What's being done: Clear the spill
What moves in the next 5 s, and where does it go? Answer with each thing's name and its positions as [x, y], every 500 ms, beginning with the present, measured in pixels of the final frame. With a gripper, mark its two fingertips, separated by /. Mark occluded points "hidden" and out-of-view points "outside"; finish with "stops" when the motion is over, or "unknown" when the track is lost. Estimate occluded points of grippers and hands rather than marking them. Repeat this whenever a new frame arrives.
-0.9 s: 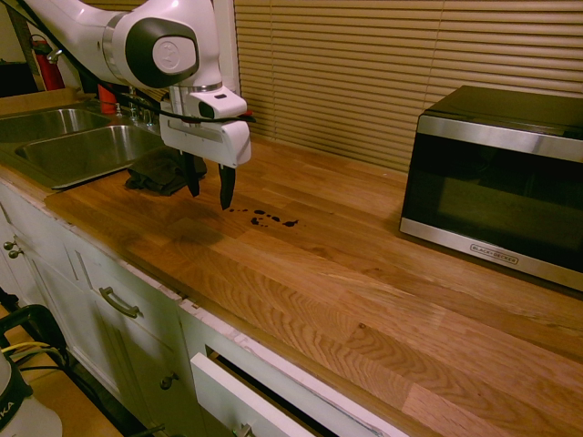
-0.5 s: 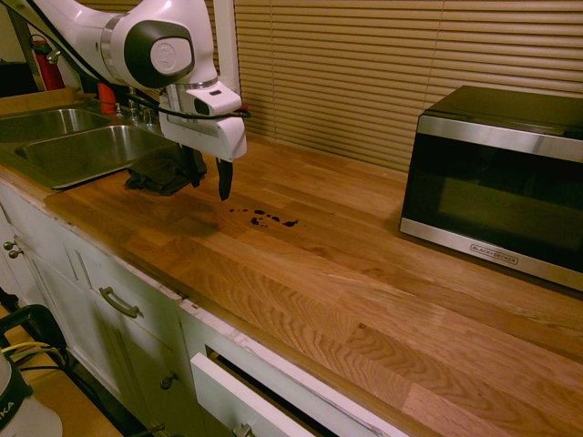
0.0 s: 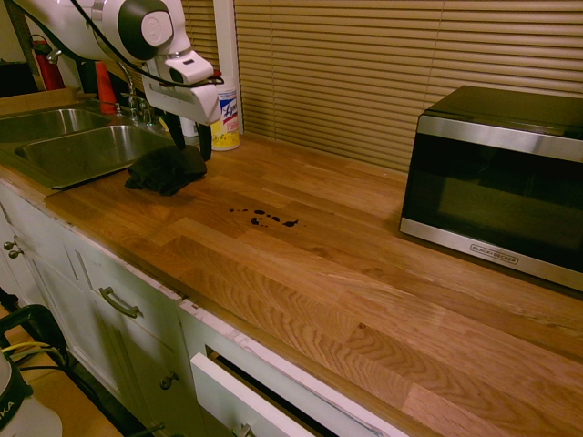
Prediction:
dark cloth: [167, 169] [167, 169] [167, 169] [167, 169] [167, 170] [174, 171] [192, 181] [216, 191] [239, 200] [253, 206] [259, 210]
robot gripper: [181, 149]/[206, 161] [157, 143]/[179, 153] [153, 153]/[176, 162] [158, 161]/[179, 171] [168, 165]/[179, 171] [178, 168]/[185, 171] [196, 176]/[203, 179] [220, 185]/[227, 188] [245, 194]/[252, 198] [258, 199]/[266, 203] [264, 202]/[271, 206]

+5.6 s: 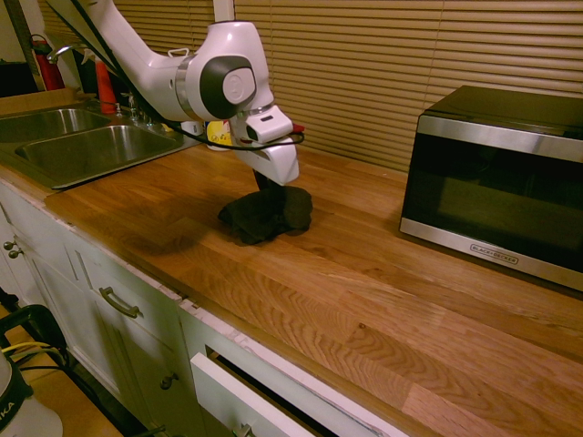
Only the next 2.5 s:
dark cloth: [267, 214] [237, 198] [207, 183] [185, 172] stops
robot gripper: [271, 206]/[278, 209] [239, 190]/[246, 193] [207, 174]/[214, 177] [184, 164]/[191, 167] [180, 161]/[190, 165] [179, 157]/[193, 162]

